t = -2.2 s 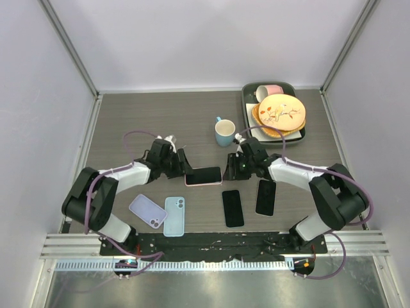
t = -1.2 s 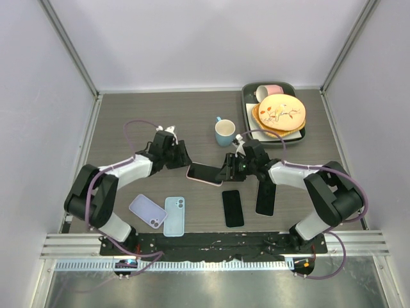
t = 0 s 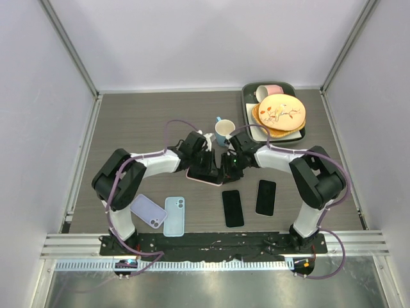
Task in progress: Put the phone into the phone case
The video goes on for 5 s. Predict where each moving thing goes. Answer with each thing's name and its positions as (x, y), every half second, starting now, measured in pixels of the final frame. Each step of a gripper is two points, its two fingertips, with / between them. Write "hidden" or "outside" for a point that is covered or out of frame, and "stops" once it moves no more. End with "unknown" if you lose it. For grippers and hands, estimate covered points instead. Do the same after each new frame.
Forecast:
robot's left gripper: (217, 175)/(219, 175) (217, 176)/(218, 176) (213, 176)/(214, 176) (213, 176)/(213, 176) (214, 173)/(215, 173) (217, 174)/(218, 174) (216, 172)/(218, 172) (204, 174)/(211, 175) (186, 170)/(197, 173) (174, 189)/(184, 196) (175, 193)/(183, 200)
robot's right gripper: (219, 183)/(223, 184) (220, 183)/(226, 182) (227, 170)/(234, 172) (221, 169)/(225, 170) (220, 171)/(225, 171) (220, 172)/(224, 172) (220, 169)/(222, 169) (226, 171)/(239, 171) (227, 176)/(241, 175) (226, 179)/(240, 178) (226, 179)/(240, 178)

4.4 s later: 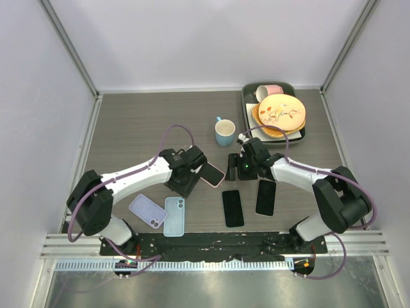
light blue phone case: (174, 216) (175, 216) (182, 215) (193, 201) (198, 192) stops
black phone: (233, 208) (233, 208) (233, 208) (233, 208) (233, 208) (233, 208) (233, 208) (233, 208) (233, 208) (233, 206) (231, 199)
robot's left gripper: (173, 190)/(184, 196) (174, 193)/(183, 201) (177, 198)/(179, 200) (184, 184)/(184, 184) (180, 186)/(181, 186) (174, 182)/(191, 183) (196, 173)/(211, 177) (227, 183)/(238, 189) (229, 185)/(240, 191) (229, 185)/(239, 189) (224, 181)/(233, 183)
robot's right gripper: (226, 179)/(240, 178) (226, 179)/(240, 178) (227, 180)/(241, 178) (229, 179)/(243, 177) (230, 179)/(244, 177) (230, 178)/(244, 176) (235, 183)/(249, 183) (235, 206)/(248, 207) (227, 226)/(236, 226) (226, 229)/(234, 229) (231, 213)/(241, 215)

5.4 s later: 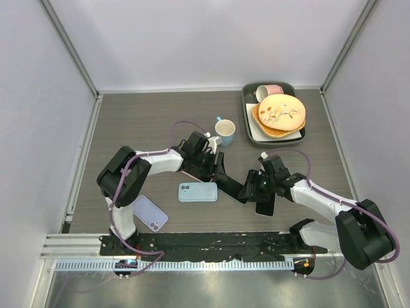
phone in pink case: (196, 171) (190, 171) stops
black phone: (231, 188) (229, 181) (230, 180) (228, 179) (228, 180) (227, 179) (224, 179) (216, 174) (196, 164) (194, 160) (195, 160)
robot's left gripper: (218, 179)/(228, 180) (212, 175)/(222, 176) (210, 173)/(221, 174) (213, 172)/(222, 173) (212, 175)/(219, 175) (221, 171)/(226, 172) (222, 174)/(223, 175) (214, 168)/(215, 168) (188, 159)/(188, 159) (189, 156)/(190, 156) (189, 155)/(189, 155)
robot's right gripper: (239, 196)/(248, 199) (238, 181)/(248, 184) (238, 182)/(250, 184) (236, 179)/(246, 181) (235, 179)/(245, 182) (230, 181)/(239, 183) (228, 180)/(236, 181) (225, 170)/(237, 170) (220, 163)/(229, 162) (206, 163)/(210, 163) (206, 163)/(206, 163)

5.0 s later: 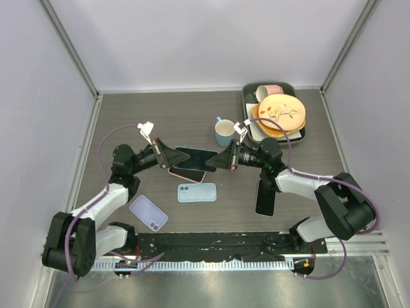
black phone: (195, 160) (198, 161) (214, 159) (207, 164) (195, 179) (199, 186) (198, 189) (197, 191) stops
robot's left gripper: (189, 155)/(189, 155) (178, 157)/(187, 157) (157, 172)/(174, 167) (160, 174)/(176, 169) (163, 173)/(178, 169) (164, 174)/(179, 170) (169, 181)/(184, 178) (172, 192)/(182, 188) (179, 190)/(188, 187) (178, 182)/(190, 181) (185, 180)/(196, 180)
robot's right gripper: (206, 163)/(206, 163) (207, 163)/(207, 162) (221, 161)/(222, 161) (214, 167)/(215, 168) (203, 181)/(204, 181) (206, 187)/(207, 187) (207, 190)/(207, 191) (205, 194)/(206, 194) (204, 195)/(205, 195) (204, 195)/(206, 196) (200, 195)/(206, 196)

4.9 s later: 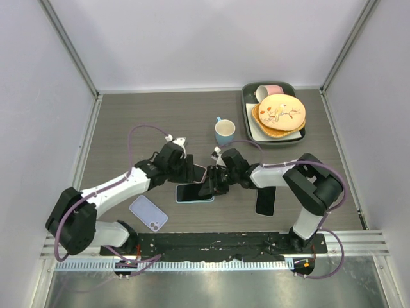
robot's left gripper: (184, 177)/(195, 178) (193, 185)/(199, 185) (194, 185)/(199, 185) (194, 185)/(199, 185) (192, 187)/(197, 187) (181, 189)/(190, 189) (173, 194)/(181, 193) (176, 196)/(179, 195) (176, 195)/(180, 194) (177, 194)/(180, 193) (177, 192)/(185, 191)
robot's right gripper: (200, 195)/(206, 196) (197, 196)/(207, 196) (200, 197)/(213, 195) (203, 198)/(216, 194) (207, 191)/(221, 188) (212, 194)/(220, 193) (213, 194)/(214, 194) (211, 195)/(212, 195) (211, 195)/(212, 195) (202, 186)/(203, 186) (201, 186)/(203, 185)

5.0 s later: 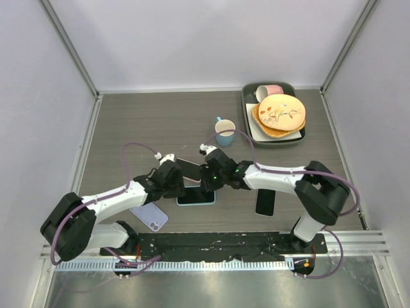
robot's left gripper: (177, 192)/(186, 191) (184, 186)/(193, 186) (201, 195)/(207, 196) (206, 198)/(210, 198) (208, 199)/(211, 199) (202, 194)/(209, 195) (190, 190)/(197, 190) (190, 193)/(197, 193) (191, 192)/(198, 192) (190, 186)/(200, 187) (178, 168)/(193, 171)
robot's right gripper: (202, 187)/(207, 186) (214, 201)/(224, 199) (210, 202)/(216, 202) (210, 202)/(214, 203) (211, 203)/(213, 204) (209, 198)/(215, 198) (210, 187)/(216, 188) (209, 186)/(212, 186) (208, 186)/(210, 186) (209, 182)/(215, 180) (203, 187)/(215, 181)

